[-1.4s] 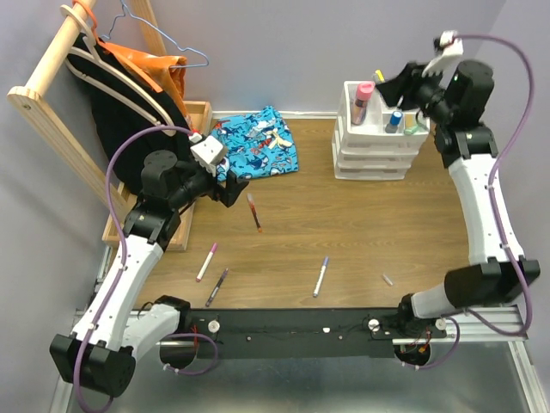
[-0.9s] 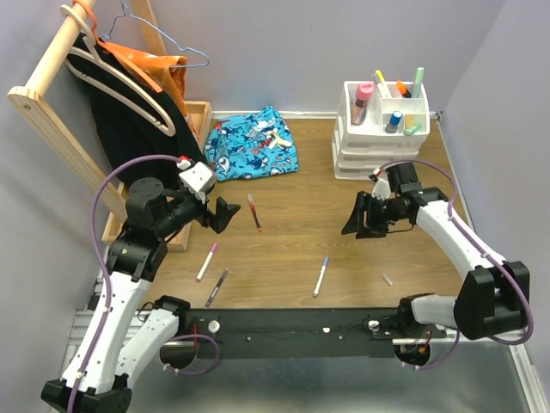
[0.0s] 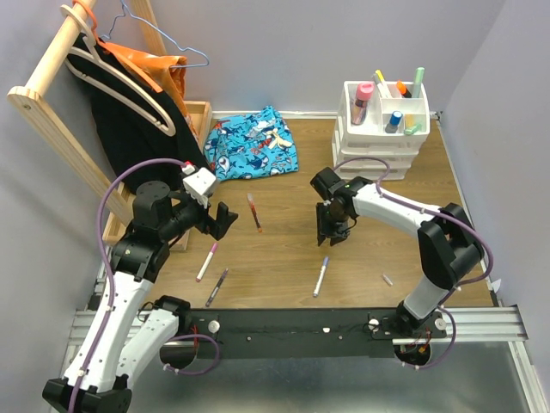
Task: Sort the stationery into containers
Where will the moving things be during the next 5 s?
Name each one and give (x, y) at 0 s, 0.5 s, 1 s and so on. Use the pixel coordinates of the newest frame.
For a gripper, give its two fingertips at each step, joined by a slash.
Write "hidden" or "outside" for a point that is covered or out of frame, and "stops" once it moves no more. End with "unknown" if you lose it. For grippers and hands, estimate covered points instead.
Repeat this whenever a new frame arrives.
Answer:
white marker with blue cap: (321, 276) (321, 276) (321, 276) (321, 276) (313, 260) (292, 169) (328, 68) (350, 74) (373, 79) (385, 84) (384, 87)
robot's left gripper: (214, 194)/(238, 214) (217, 196)/(240, 215) (218, 198)/(241, 217) (220, 199)/(242, 217) (218, 198)/(240, 218) (221, 178)/(242, 201) (231, 152)/(251, 175) (235, 145)/(257, 166) (236, 149)/(257, 170) stops
robot's right gripper: (321, 242)/(332, 243) (316, 250)/(326, 251) (317, 254)/(328, 256) (321, 264)/(331, 266) (322, 266)/(322, 266) (283, 164)/(283, 164) (356, 32)/(356, 32) (395, 29)/(395, 29) (391, 56)/(391, 56) (389, 72)/(389, 72) (382, 79)/(394, 76)

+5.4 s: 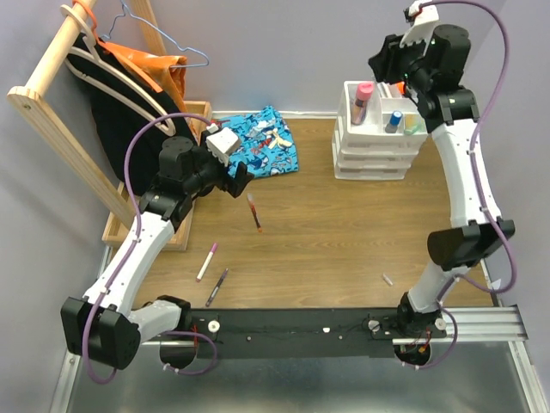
red pen with clear cap: (254, 213) (254, 213) (254, 213) (254, 213) (258, 217) (288, 150) (371, 56) (388, 60) (396, 66) (390, 80) (387, 83)
robot's left gripper: (232, 154)/(254, 174) (200, 150)/(230, 171) (175, 177)/(208, 198) (160, 187)/(196, 202) (160, 185)/(195, 199) (188, 181)/(217, 202) (204, 152)/(231, 171) (204, 146)/(231, 164) stops
robot's right gripper: (367, 62)/(379, 58) (279, 174)/(286, 173) (252, 208)/(260, 206) (248, 207)/(258, 204) (258, 215)/(258, 215) (282, 144)/(282, 144) (372, 48)/(372, 48) (407, 48)/(407, 48) (395, 59)/(395, 59) (387, 72)/(390, 71) (395, 62)/(402, 59)

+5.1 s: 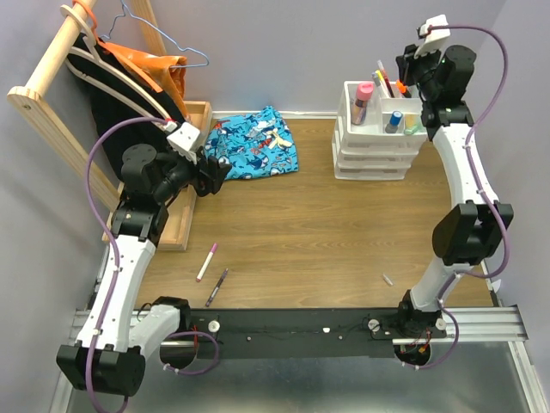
white marker with pink cap: (206, 262) (206, 262) (206, 262) (206, 262) (206, 262) (206, 262) (233, 231) (301, 156) (363, 91) (377, 84) (379, 99)
robot's left gripper: (204, 147)/(231, 164) (201, 200)/(220, 227) (196, 233)/(207, 261) (198, 258)/(204, 276) (208, 246)/(217, 256) (211, 246)/(218, 252) (218, 251)/(218, 251) (302, 128)/(302, 128) (372, 75)/(372, 75) (381, 69)/(381, 69) (381, 87)/(381, 87)
robot's right gripper: (397, 58)/(404, 55) (334, 116)/(342, 111) (283, 211)/(290, 210) (296, 213)/(303, 210) (298, 210)/(306, 208) (304, 205)/(312, 203) (312, 201)/(320, 200) (364, 166)/(372, 166) (417, 126)/(424, 129) (375, 108)/(392, 103) (367, 104)/(381, 92)

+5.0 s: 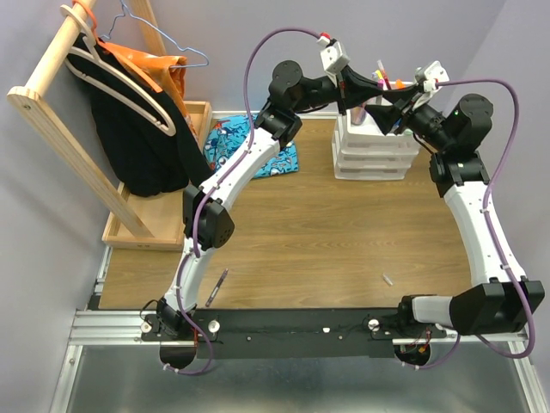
white marker with pink cap: (379, 99) (379, 98) (384, 91) (383, 89) (393, 73) (392, 82) (388, 86) stops
robot's left gripper: (381, 87)/(381, 87) (380, 88)/(380, 88) (341, 56)/(362, 80) (295, 101)/(319, 124) (291, 116)/(313, 138) (291, 116)/(314, 138) (291, 119)/(313, 141) (284, 121)/(306, 145) (231, 190)/(246, 216) (220, 235)/(234, 250) (210, 264)/(218, 274)
robot's right gripper: (367, 104)/(381, 92) (373, 94)/(374, 93) (381, 84)/(382, 83) (381, 79)/(382, 79) (390, 63)/(391, 62) (390, 73)/(391, 72) (390, 75)/(397, 73) (407, 60)/(419, 57) (386, 138)/(399, 133) (380, 132)/(393, 128) (379, 133)/(392, 128)

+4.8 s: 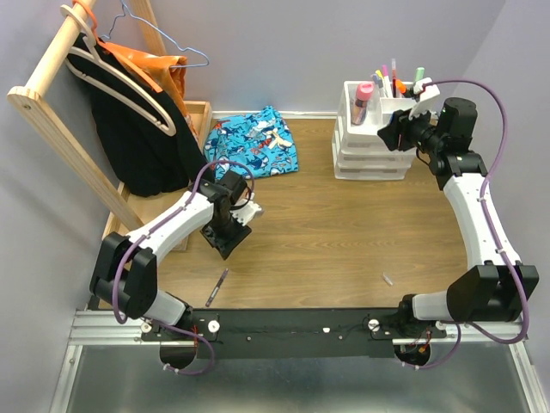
dark purple pen: (217, 287) (217, 287) (217, 287) (217, 287) (215, 285) (227, 269) (242, 257) (257, 246) (271, 225) (283, 187) (300, 166)
robot's left gripper: (216, 247)/(227, 258) (206, 274)/(214, 285) (212, 278)/(219, 288) (213, 280)/(219, 289) (215, 281)/(219, 288) (226, 274)/(226, 274) (270, 236)/(270, 236) (265, 241)/(269, 246) (265, 243)/(265, 243) (281, 208)/(281, 208) (304, 170)/(304, 170)
robot's right gripper: (379, 131)/(392, 126) (378, 135)/(390, 130) (377, 134)/(389, 129) (377, 134)/(389, 128) (378, 134)/(390, 128) (379, 134)/(391, 127) (381, 136)/(393, 129) (383, 144)/(396, 136) (384, 148)/(398, 141) (369, 150)/(380, 146) (339, 143)/(342, 140)

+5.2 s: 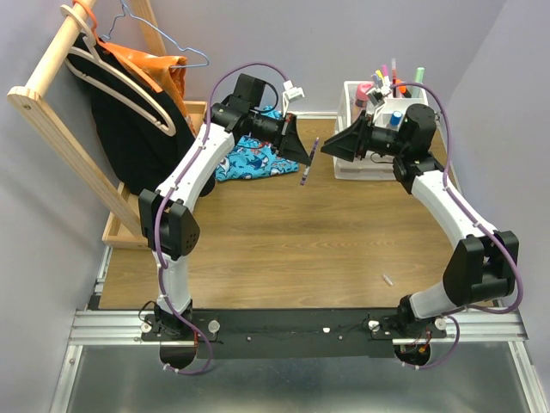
dark purple pen: (309, 161) (312, 159) (312, 158) (312, 156) (312, 155) (308, 162) (285, 195) (277, 206) (278, 206) (279, 205) (278, 201)
robot's left gripper: (312, 162)/(312, 162) (314, 160)/(314, 160) (314, 159)/(314, 159) (314, 160)/(316, 160) (317, 161)/(318, 162) (316, 165)/(317, 165) (282, 209)/(282, 209) (279, 213)/(279, 213) (280, 214)/(280, 214) (281, 212)/(281, 212) (280, 208)/(281, 208)
robot's right gripper: (322, 148)/(325, 143) (316, 149)/(318, 144) (312, 148)/(312, 146) (311, 144)/(311, 144) (311, 143)/(311, 143) (325, 142)/(328, 140) (370, 206)/(376, 197) (381, 263)/(388, 255) (383, 277)/(391, 269) (383, 277)/(388, 272) (383, 280)/(389, 276)

